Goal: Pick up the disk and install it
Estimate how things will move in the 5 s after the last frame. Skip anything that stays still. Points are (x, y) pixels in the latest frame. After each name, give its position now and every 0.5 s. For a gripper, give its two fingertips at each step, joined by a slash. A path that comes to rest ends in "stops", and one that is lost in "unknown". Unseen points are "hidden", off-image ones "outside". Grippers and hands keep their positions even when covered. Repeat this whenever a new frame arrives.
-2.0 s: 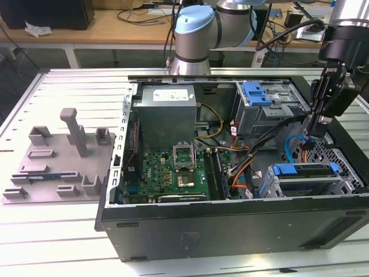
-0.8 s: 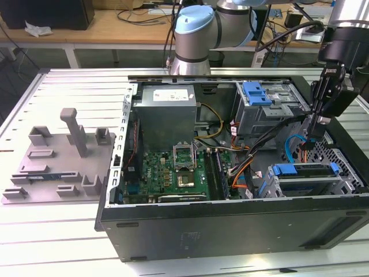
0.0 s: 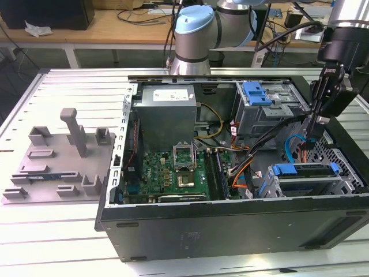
gripper: (314, 134)/(315, 134) (314, 132)/(316, 133) (316, 133)/(317, 134) (317, 136)/(319, 137) (318, 139)/(319, 140) (319, 142)/(320, 143) stops

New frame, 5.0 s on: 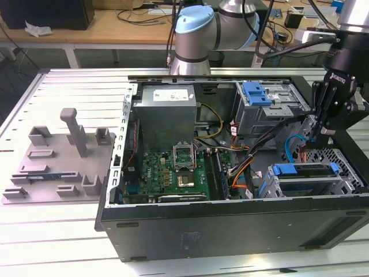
black power connector with orange wires: (310, 147) (312, 149) (314, 151) (317, 153) stops
gripper: (317, 142)/(319, 144) (318, 145)/(320, 147) (320, 149)/(322, 151) (321, 152)/(323, 154) stops

